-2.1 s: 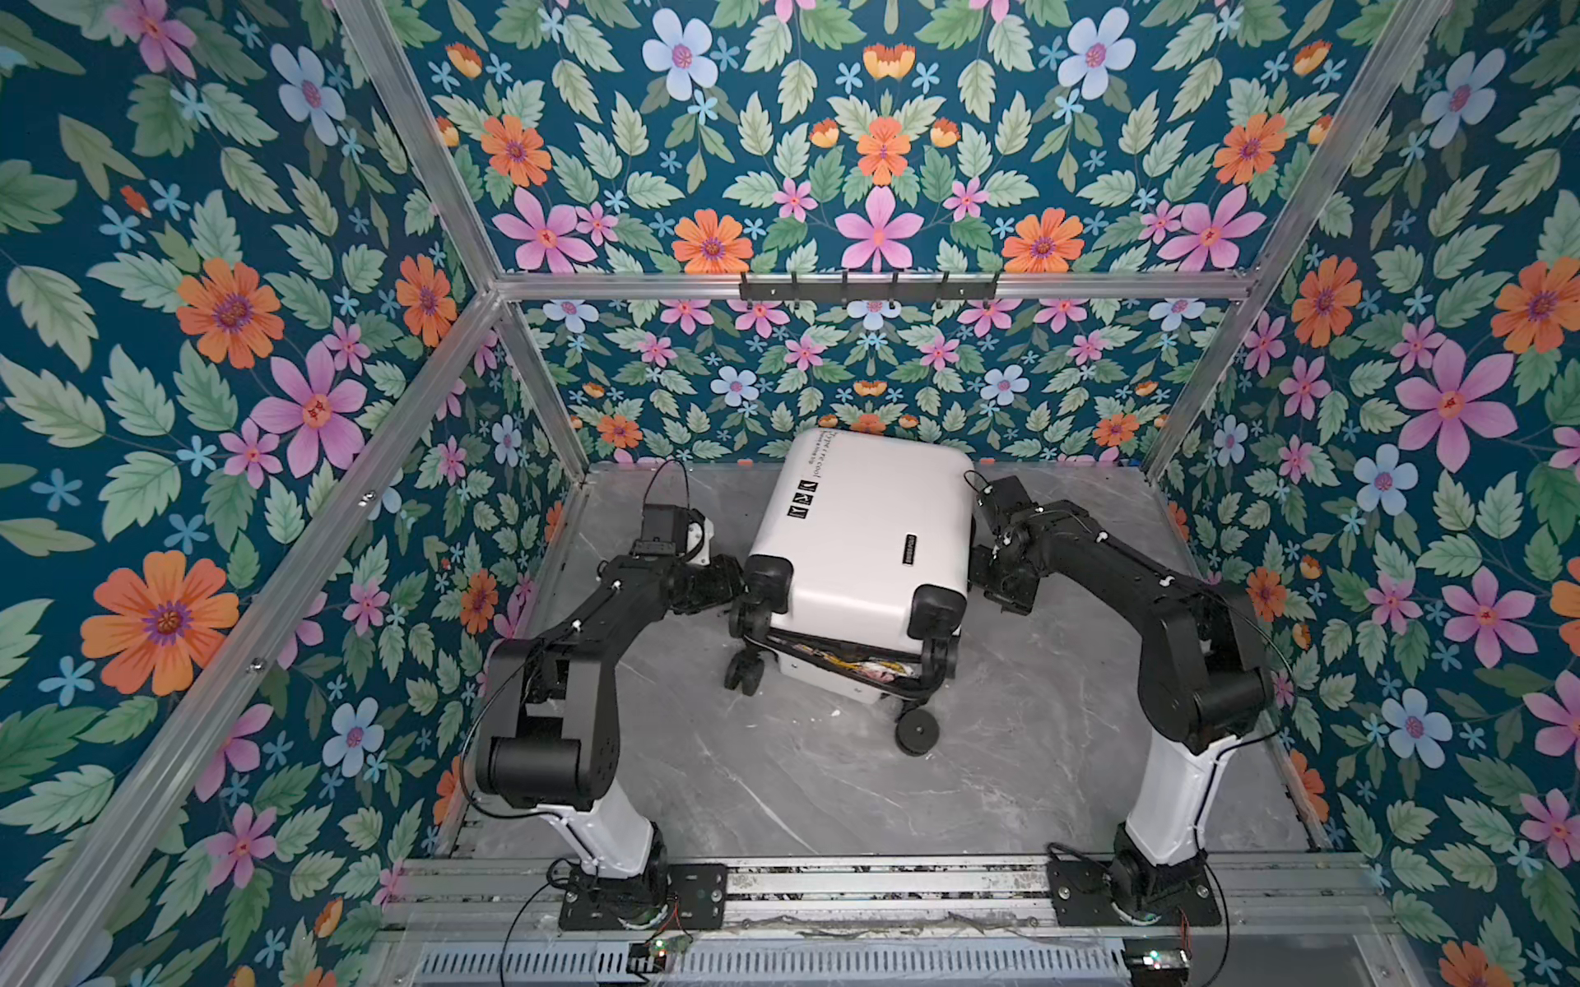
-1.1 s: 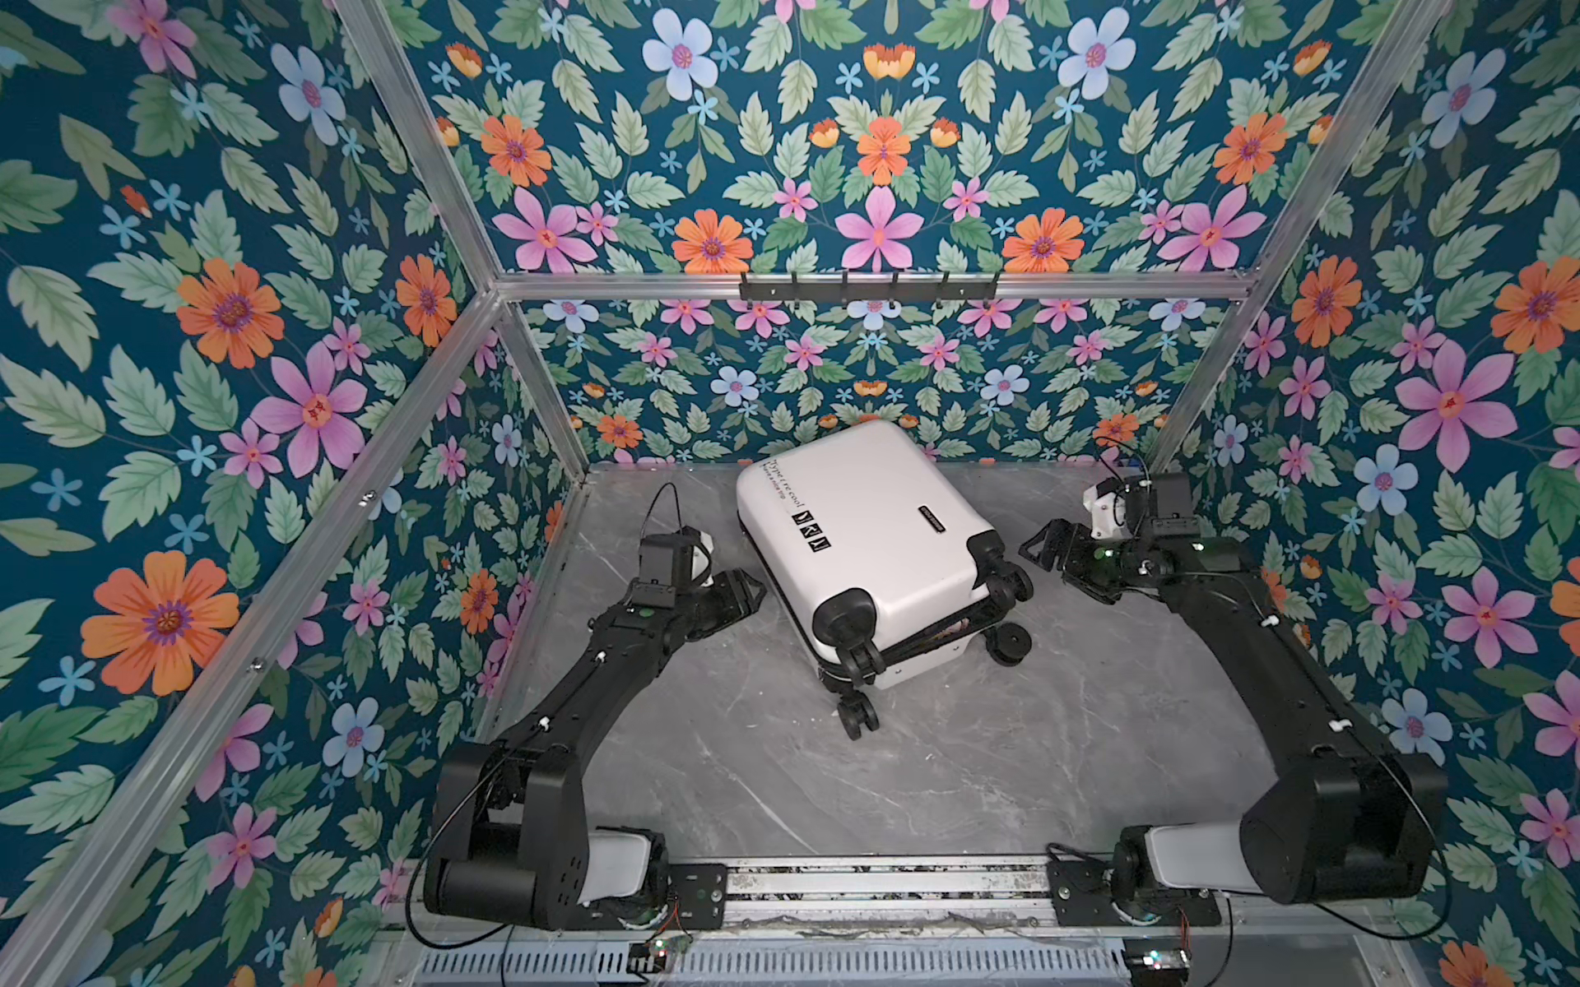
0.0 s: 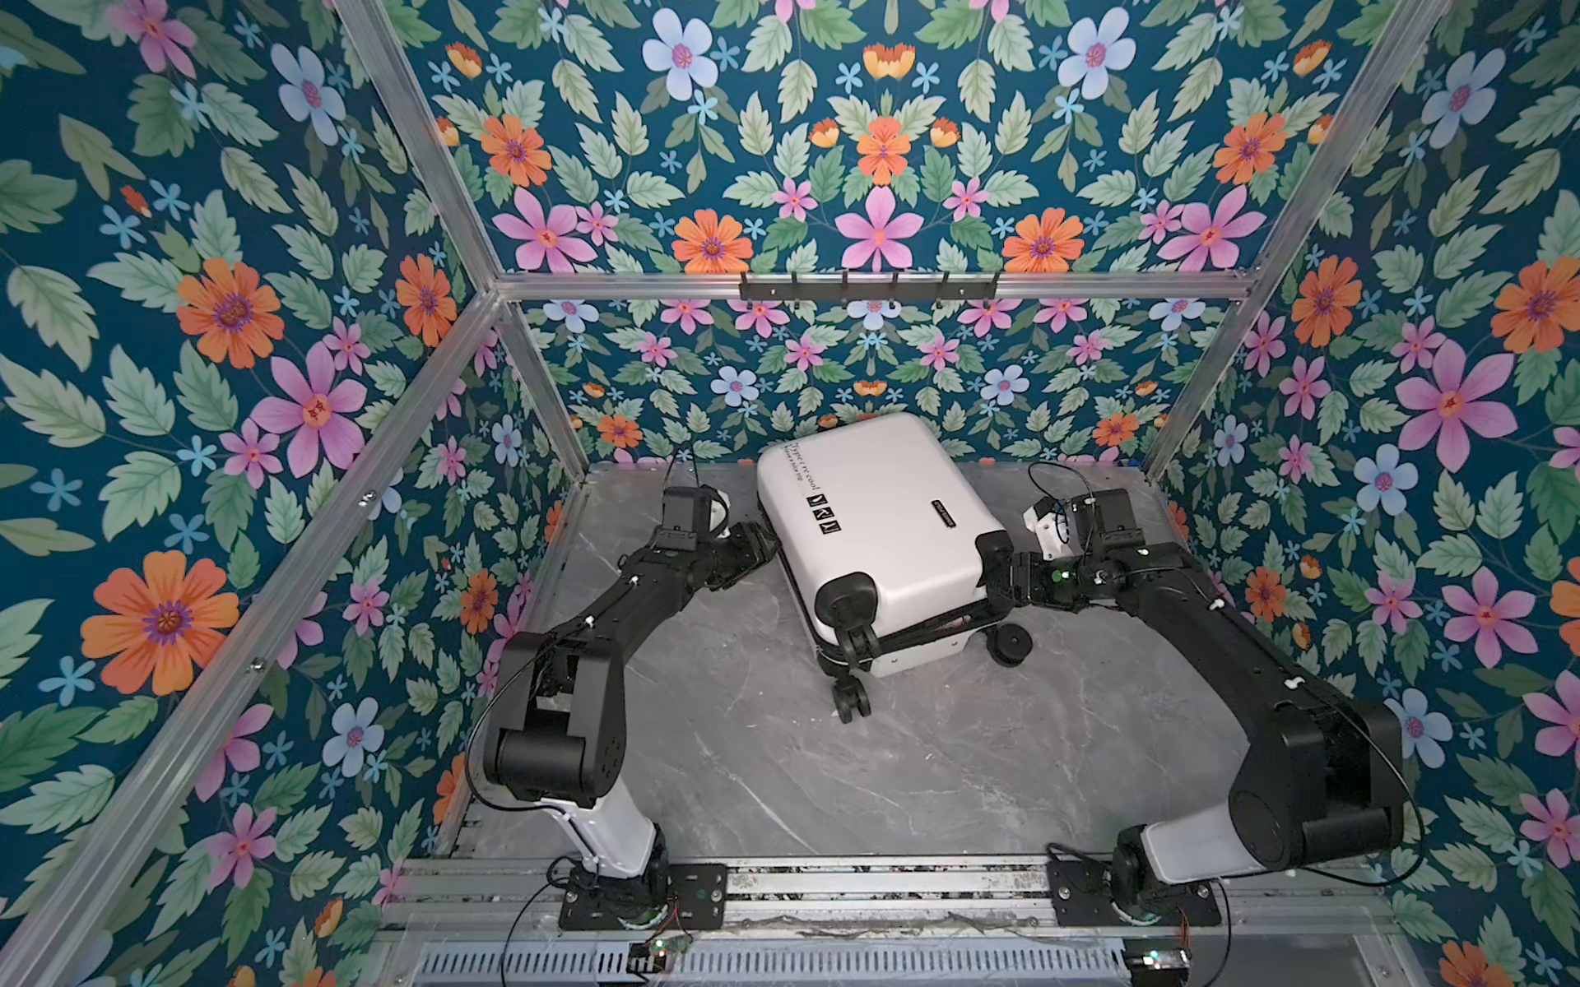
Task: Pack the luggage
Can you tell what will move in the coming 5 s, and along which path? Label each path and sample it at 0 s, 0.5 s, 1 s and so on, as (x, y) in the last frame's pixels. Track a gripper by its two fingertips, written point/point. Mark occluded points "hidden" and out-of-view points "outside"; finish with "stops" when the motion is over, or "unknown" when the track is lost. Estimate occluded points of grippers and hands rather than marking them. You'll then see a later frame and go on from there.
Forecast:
robot's left gripper: (759, 559)/(783, 542) (765, 562)/(789, 546) (776, 559)/(801, 545) (729, 608)/(772, 591) (781, 694)/(807, 697) (783, 653)/(818, 665) (748, 659)/(803, 672) (783, 661)/(821, 681) (787, 629)/(822, 647) (819, 632)/(841, 651) (831, 647)/(848, 664)
robot's right gripper: (991, 584)/(1018, 589) (1005, 588)/(1023, 592) (1002, 594)/(1036, 603) (1030, 582)/(1078, 608) (1032, 600)/(1055, 620) (1061, 598)/(1101, 623) (1075, 606)/(1123, 636) (1048, 615)/(1079, 636) stops

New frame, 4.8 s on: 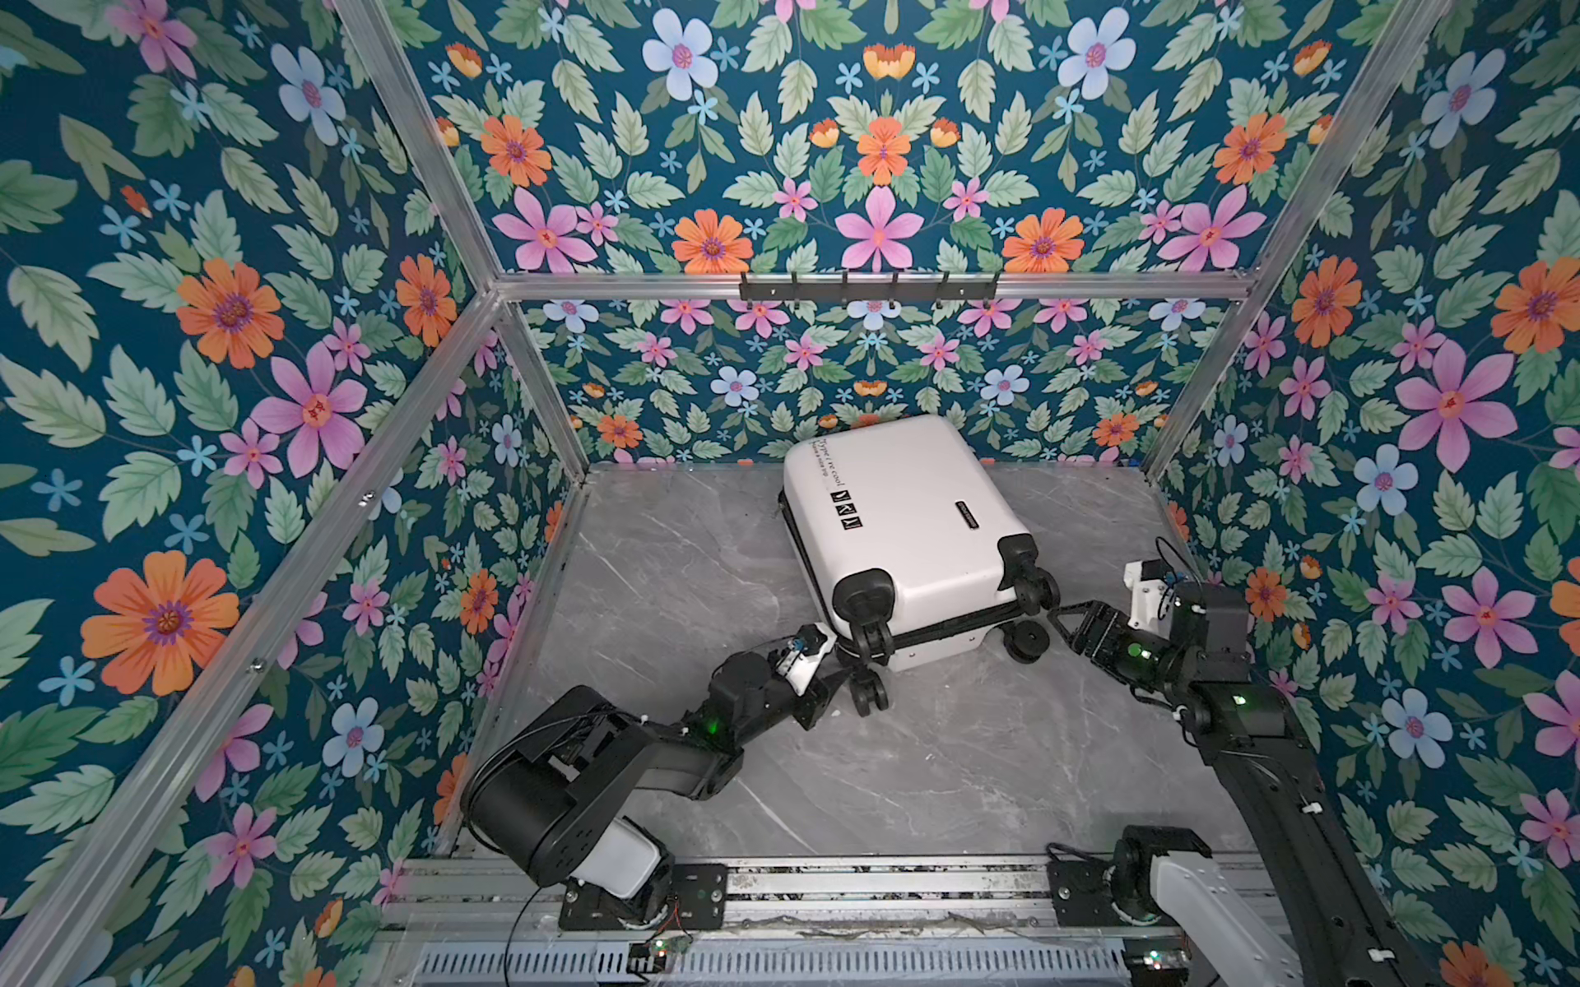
robot's left gripper: (829, 649)/(849, 669) (834, 642)/(847, 655) (839, 646)/(842, 648) (833, 646)/(833, 647) (824, 647)/(825, 648) (822, 646)/(822, 647) (823, 646)/(824, 646) (851, 672)/(852, 673) (889, 668)/(890, 669) (928, 659)/(929, 660) (976, 652)/(976, 653)
robot's right gripper: (1049, 613)/(1075, 631) (1049, 613)/(1074, 631) (1049, 614)/(1076, 633) (1033, 597)/(1082, 621) (1012, 604)/(1066, 613) (1005, 593)/(1044, 597) (1014, 584)/(1035, 585) (1010, 591)/(1031, 592) (1004, 598)/(1026, 600) (995, 604)/(1018, 606) (991, 608)/(1014, 610)

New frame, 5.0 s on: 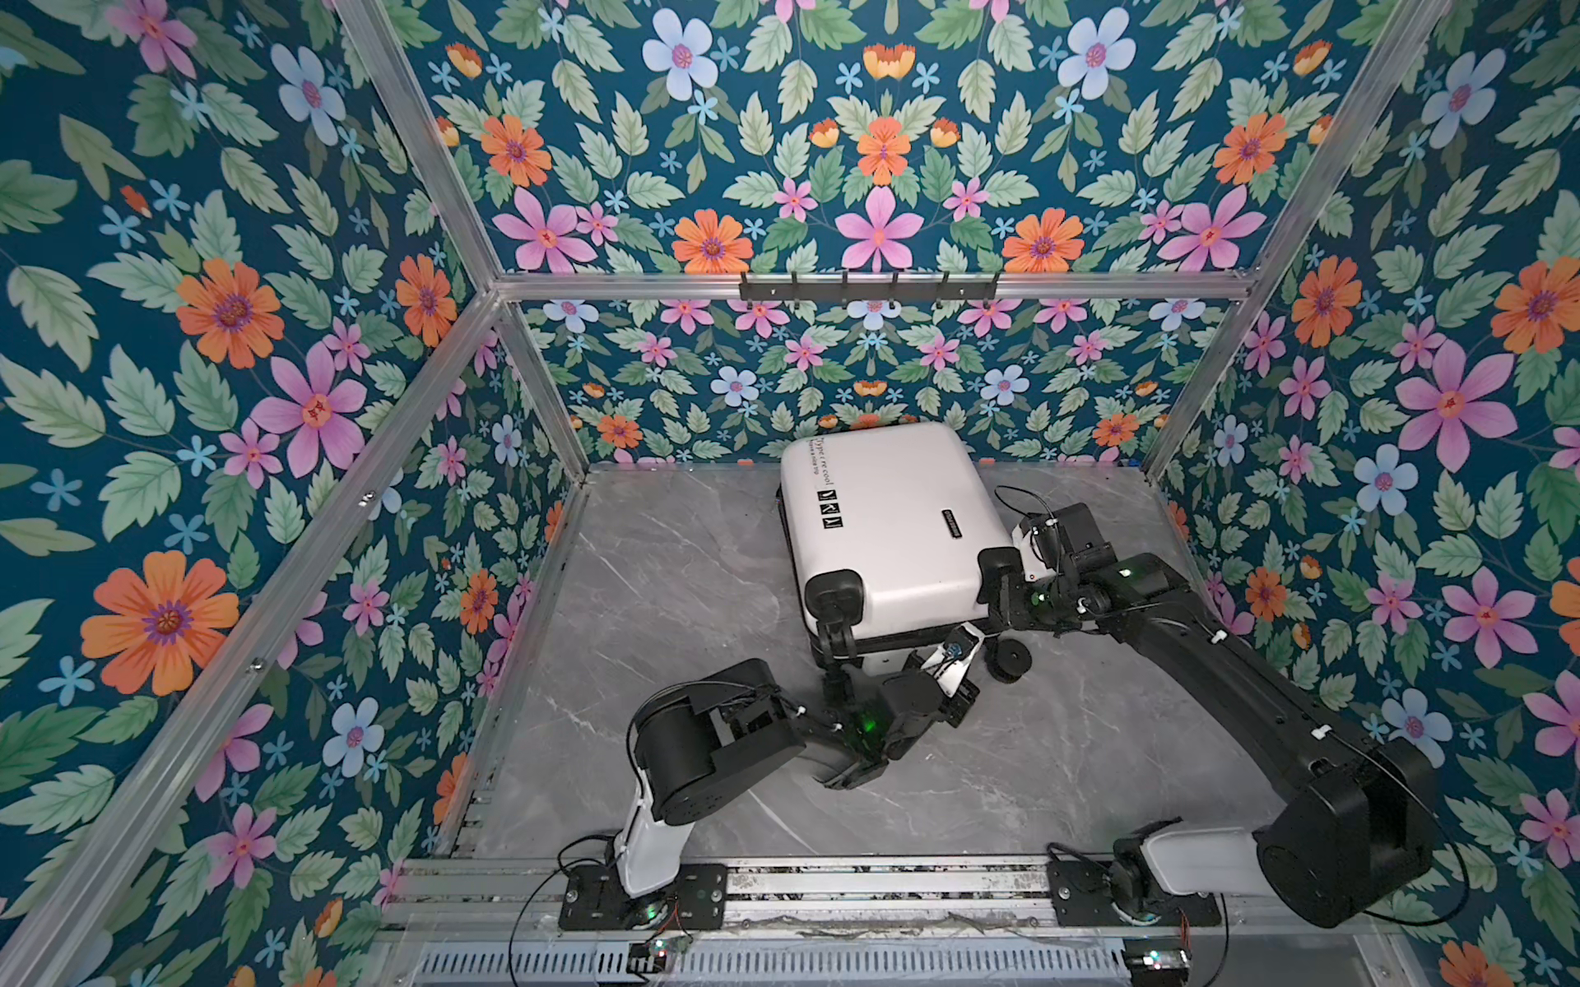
white wheeled suitcase: (891, 550) (891, 550) (889, 548) (891, 548) (891, 548) (888, 548) (876, 550) (848, 544) (834, 539) stops
robot's left gripper: (975, 652)/(976, 653) (1005, 645)/(1006, 645) (977, 647)/(1035, 695) (836, 624)/(911, 631) (789, 655)/(862, 655) (800, 628)/(869, 627) (788, 618)/(813, 616) (735, 606)/(761, 603) (722, 596)/(748, 592) stops
robot's right gripper: (991, 608)/(1014, 609) (991, 606)/(1014, 608) (976, 603)/(1018, 607) (996, 621)/(1051, 626) (1002, 657)/(1053, 672) (1003, 673)/(1044, 689) (1003, 687)/(1028, 698) (949, 684)/(965, 687) (899, 664)/(942, 668) (924, 671)/(930, 672) (922, 656)/(949, 658)

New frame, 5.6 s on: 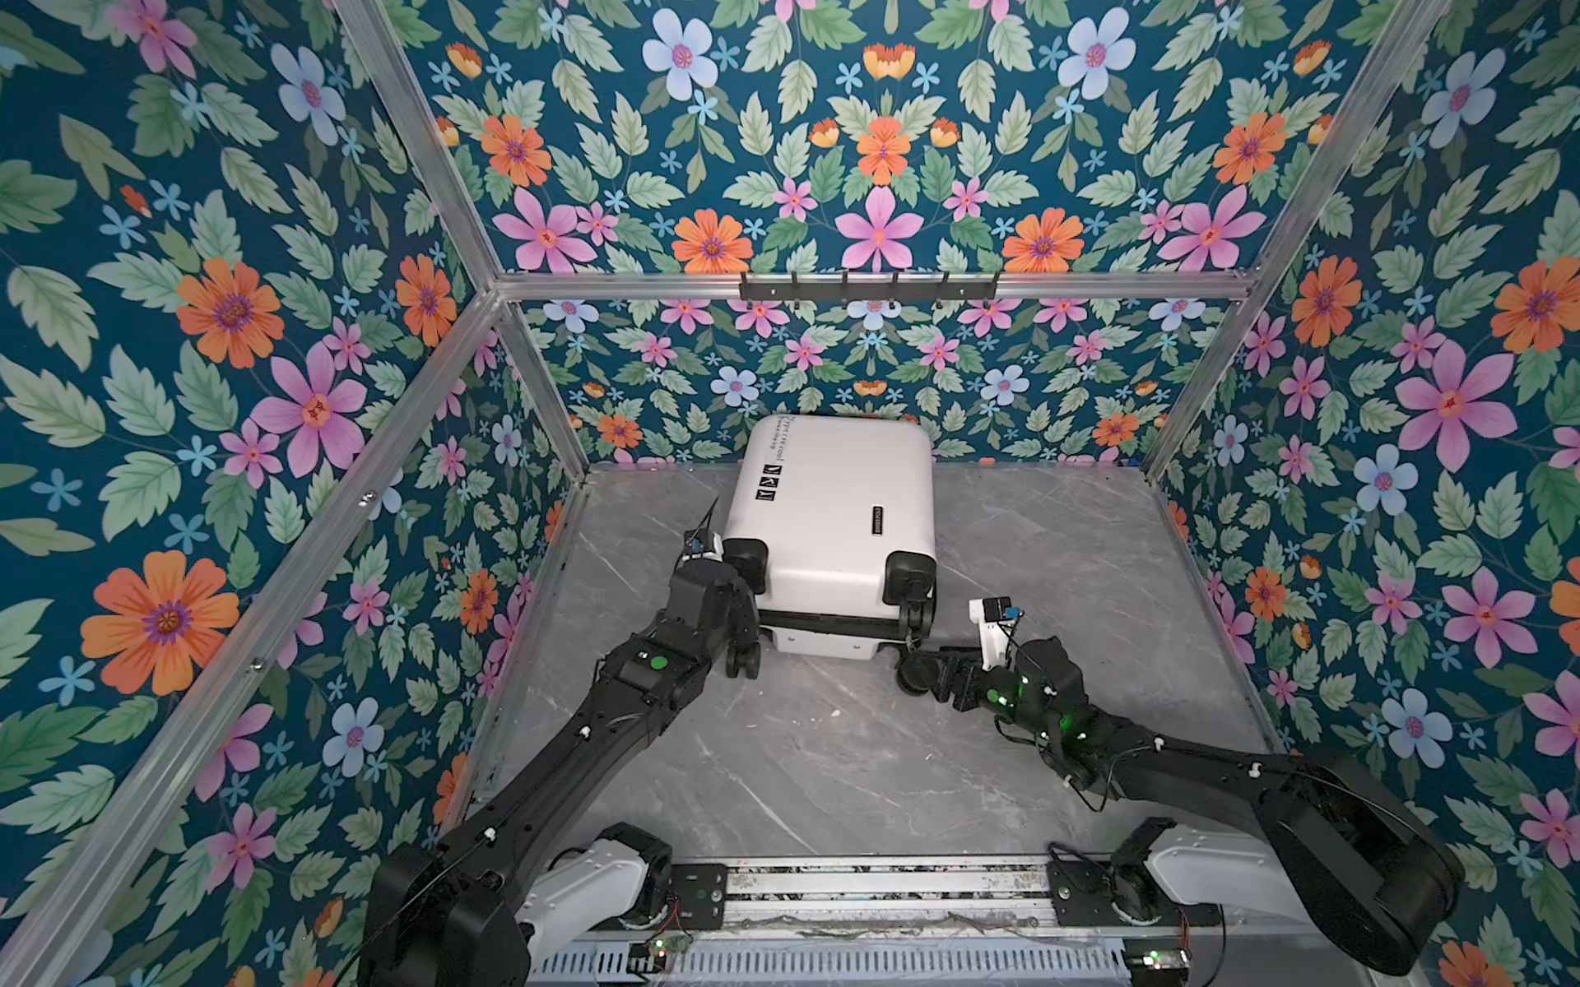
robot's left gripper: (724, 598)/(749, 594) (725, 597)/(750, 592) (725, 597)/(750, 593) (725, 597)/(750, 593) (725, 597)/(750, 593) (724, 597)/(749, 593) (717, 601)/(743, 596) (715, 602)/(740, 597) (714, 603)/(739, 599) (676, 609)/(740, 594) (789, 627)/(858, 624)
robot's right gripper: (912, 657)/(939, 652) (905, 654)/(922, 655) (901, 640)/(912, 642) (900, 641)/(908, 643) (899, 635)/(905, 636) (901, 633)/(902, 633) (922, 632)/(923, 632) (930, 625)/(931, 626) (935, 605)/(936, 605) stops

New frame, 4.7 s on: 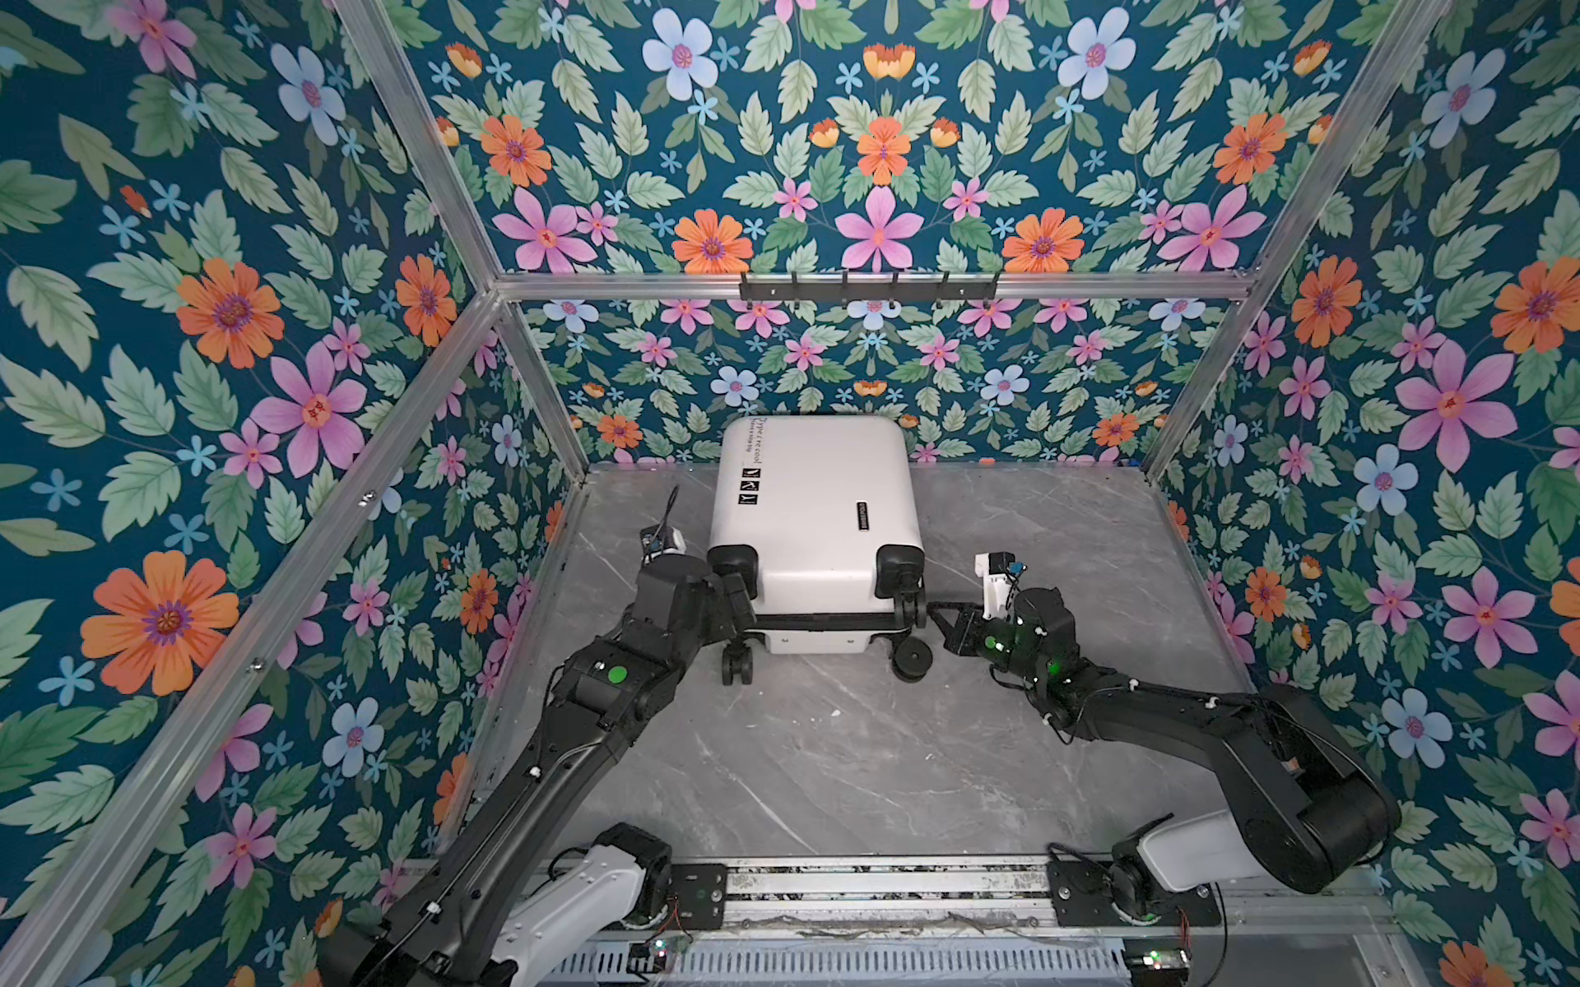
white wheeled suitcase: (817, 538) (815, 538) (815, 538) (815, 538) (811, 539) (807, 540) (804, 540) (798, 540) (785, 538) (768, 534) (763, 531)
robot's left gripper: (682, 605)/(748, 587) (836, 628)/(904, 626) (886, 619)/(951, 618) (903, 624)/(929, 625) (896, 622)/(919, 624) (880, 631)/(903, 634) (867, 639)/(891, 642) (857, 642)/(881, 644) (830, 647)/(853, 648) (764, 647)/(773, 646) (746, 648)/(753, 646)
robot's right gripper: (930, 607)/(931, 607) (929, 610)/(930, 610) (929, 613)/(930, 613) (929, 614)/(930, 614) (929, 612)/(930, 612) (929, 606)/(930, 606) (927, 598)/(928, 598) (920, 581)/(921, 581) (919, 582)/(952, 582) (896, 641)/(936, 620) (845, 637)/(871, 614)

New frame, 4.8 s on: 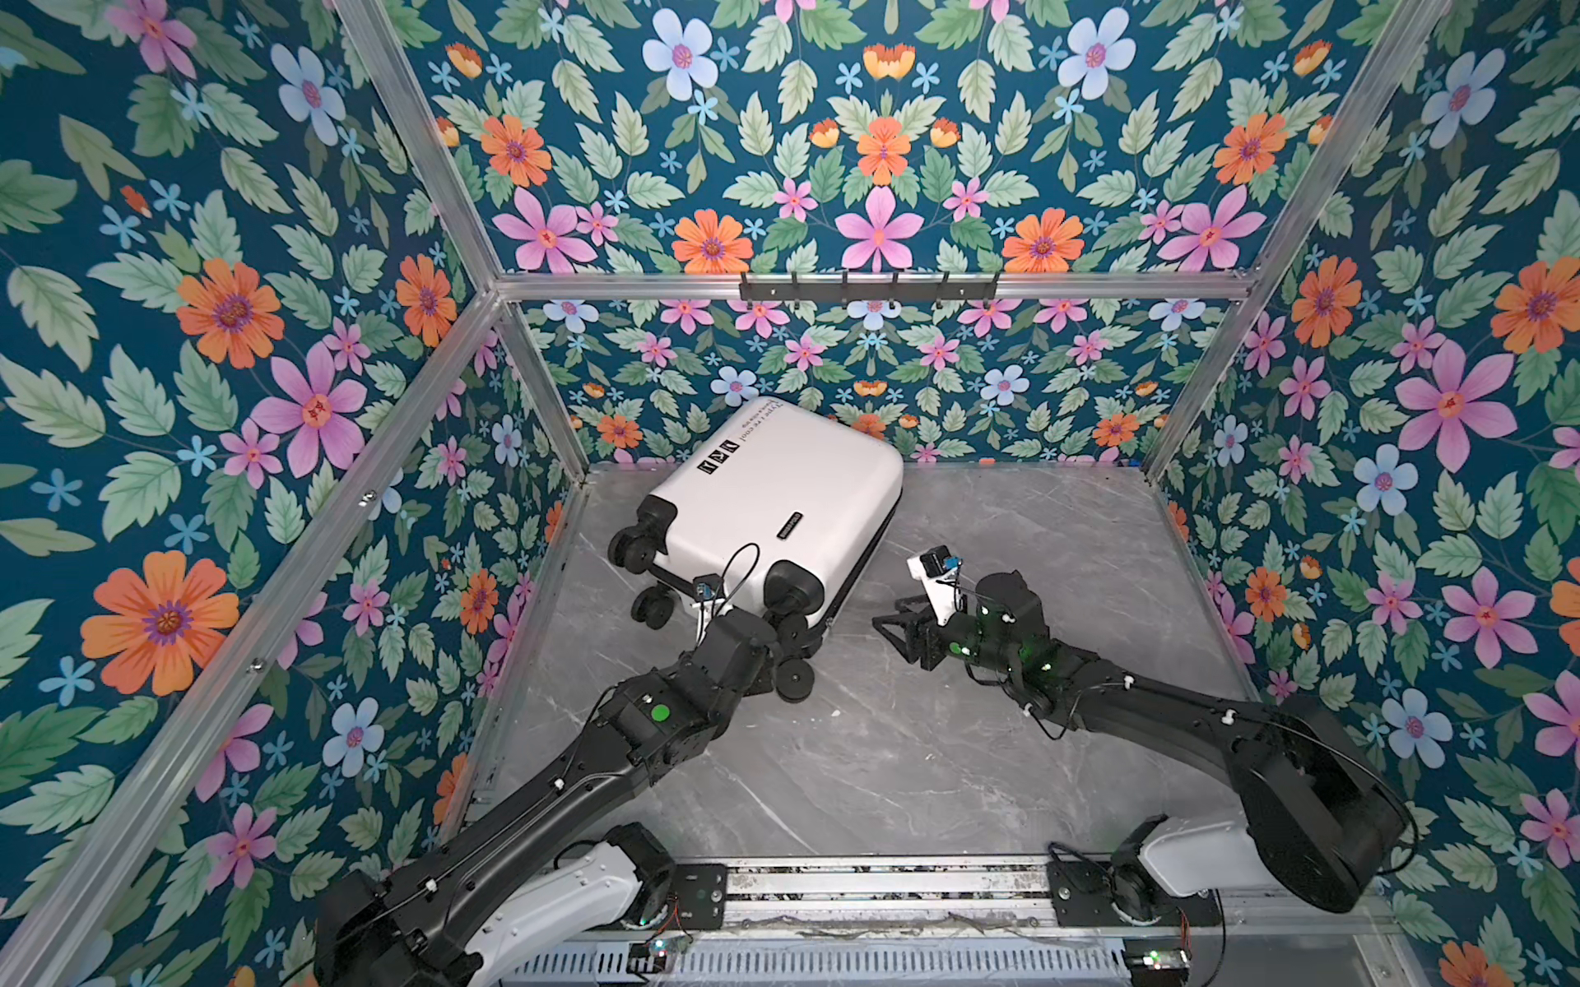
robot's left gripper: (746, 645)/(748, 645) (721, 647)/(787, 638) (752, 649)/(817, 656) (765, 630)/(824, 643) (785, 634)/(812, 641) stops
robot's right gripper: (875, 619)/(896, 604) (847, 648)/(875, 624) (855, 651)/(885, 626) (854, 647)/(885, 623) (851, 643)/(876, 622) (841, 644)/(858, 630) (831, 641)/(846, 629) stops

